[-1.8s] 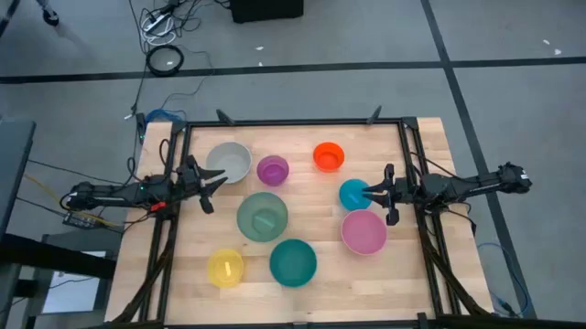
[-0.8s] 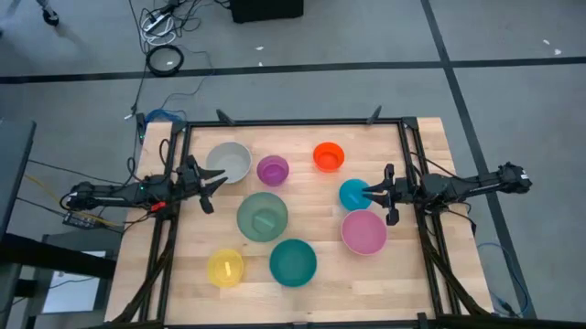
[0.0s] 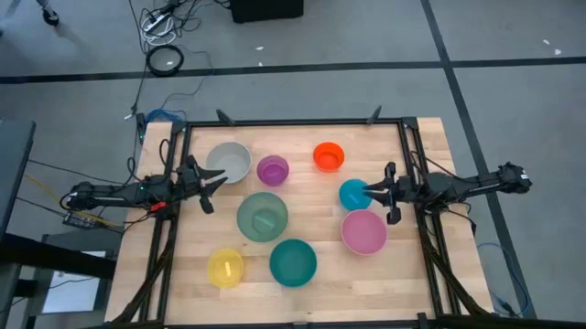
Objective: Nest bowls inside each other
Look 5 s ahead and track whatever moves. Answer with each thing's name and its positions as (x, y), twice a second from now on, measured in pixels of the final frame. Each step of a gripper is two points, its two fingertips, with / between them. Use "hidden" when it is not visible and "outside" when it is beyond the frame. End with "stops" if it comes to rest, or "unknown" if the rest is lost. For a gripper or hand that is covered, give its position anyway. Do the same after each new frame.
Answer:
robot's left gripper: (225, 172)/(227, 178) (220, 164)/(221, 170) (210, 155)/(211, 160) (203, 149)/(203, 154) (208, 133)/(213, 139) (203, 126)/(209, 132) (204, 131)/(210, 137) (208, 139)/(214, 144) stops
robot's right gripper: (363, 192)/(363, 189) (372, 183)/(371, 180) (378, 171)/(377, 168) (372, 160)/(372, 156) (297, 141)/(298, 138) (253, 145)/(255, 143) (246, 150)/(252, 145) (244, 154)/(251, 147) (245, 156)/(252, 150) (247, 156)/(253, 150) (247, 160)/(253, 155)

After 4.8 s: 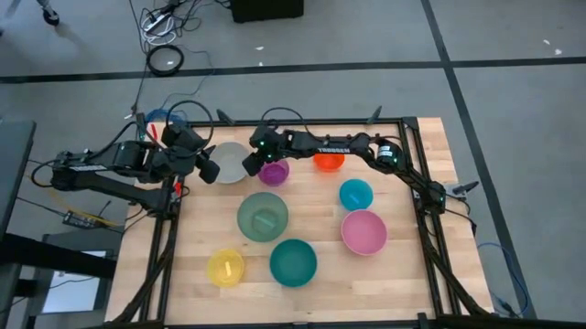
grey bowl: (229, 162) (229, 162) (229, 162) (227, 161) (225, 161) (206, 153) stops
purple bowl: (273, 170) (273, 170) (273, 170) (295, 199) (323, 234) (327, 243) stops
robot's left gripper: (209, 141)/(215, 146) (209, 141)/(215, 146) (209, 141)/(215, 146) (209, 141)/(215, 146) (209, 141)/(215, 146) (209, 141)/(215, 146) (209, 141)/(215, 146) (194, 143)/(200, 148) (194, 150)/(200, 154) (201, 157)/(207, 161) (203, 157)/(209, 161)
robot's right gripper: (248, 161)/(254, 156) (247, 158)/(254, 153) (246, 160)/(253, 155) (244, 168)/(250, 164) (243, 174)/(249, 170) (242, 172)/(248, 168) (235, 167)/(241, 164) (226, 159)/(232, 154) (228, 153)/(234, 148) (225, 159)/(230, 155) (227, 156)/(232, 152)

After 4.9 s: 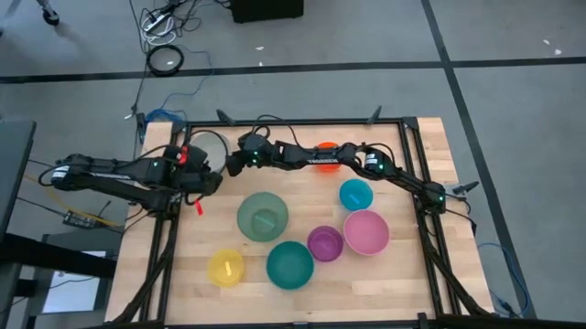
robot's left gripper: (202, 157)/(208, 161) (204, 157)/(210, 161) (205, 157)/(211, 161) (206, 157)/(212, 161) (214, 156)/(220, 160) (214, 156)/(220, 160) (214, 156)/(220, 160) (214, 156)/(220, 160) (214, 156)/(220, 160) (200, 157)/(206, 162) (200, 157)/(206, 162)

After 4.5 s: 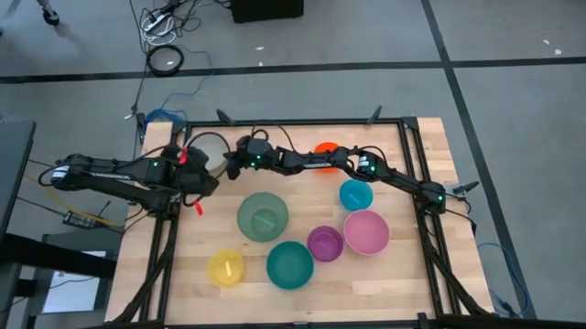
grey bowl: (208, 152) (207, 151) (206, 151) (205, 151) (205, 151) (205, 151) (205, 150) (207, 145) (205, 145) (208, 150) (217, 160)
robot's left gripper: (199, 157)/(205, 162) (200, 157)/(206, 162) (202, 159)/(208, 163) (181, 173)/(187, 176) (179, 174)/(186, 177) (191, 176)/(196, 179) (200, 174)/(205, 178) (205, 175)/(209, 179) (205, 148)/(211, 152) (208, 154)/(213, 158) (233, 160)/(238, 165)
robot's right gripper: (224, 154)/(224, 154) (225, 153)/(225, 153) (233, 163)/(233, 163) (219, 174)/(219, 174) (234, 150)/(234, 150) (262, 143)/(262, 143) (266, 156)/(266, 156) stops

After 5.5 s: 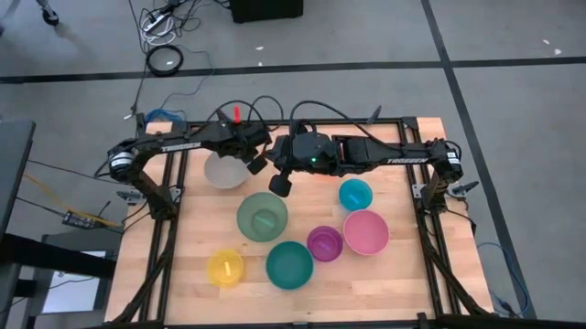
robot's left gripper: (245, 145)/(249, 150) (208, 124)/(214, 129) (197, 139)/(202, 144) (212, 154)/(217, 159) stops
robot's right gripper: (263, 155)/(263, 155) (274, 152)/(274, 152) (257, 161)/(260, 157) (248, 169)/(254, 164) (244, 172)/(250, 167) (240, 172)/(246, 167) (237, 168)/(243, 164) (236, 167)/(242, 164) (236, 168)/(243, 165) (232, 172)/(238, 166) (236, 170)/(243, 165)

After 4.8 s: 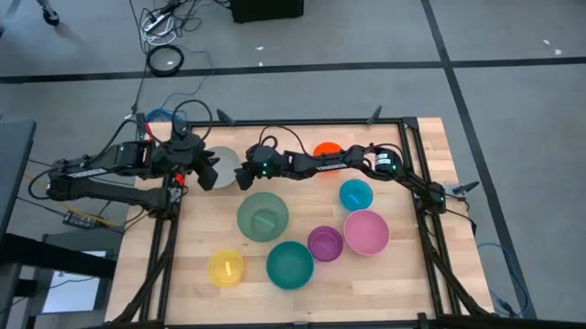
grey bowl: (219, 167) (219, 166) (218, 166) (214, 173) (229, 178) (262, 217) stops
robot's left gripper: (215, 154)/(219, 159) (215, 154)/(219, 159) (215, 154)/(219, 159) (215, 154)/(219, 159) (215, 154)/(219, 159) (221, 150)/(225, 155) (221, 152)/(225, 158) (220, 165)/(224, 171) (223, 175)/(225, 182) stops
robot's right gripper: (235, 171)/(241, 166) (234, 176)/(240, 172) (234, 175)/(238, 172) (232, 167)/(232, 167) (246, 162)/(246, 162) (273, 194)/(273, 194) (281, 199)/(284, 193) (308, 228)/(310, 219) (298, 247)/(300, 238) (295, 249)/(298, 241) (292, 244)/(292, 243)

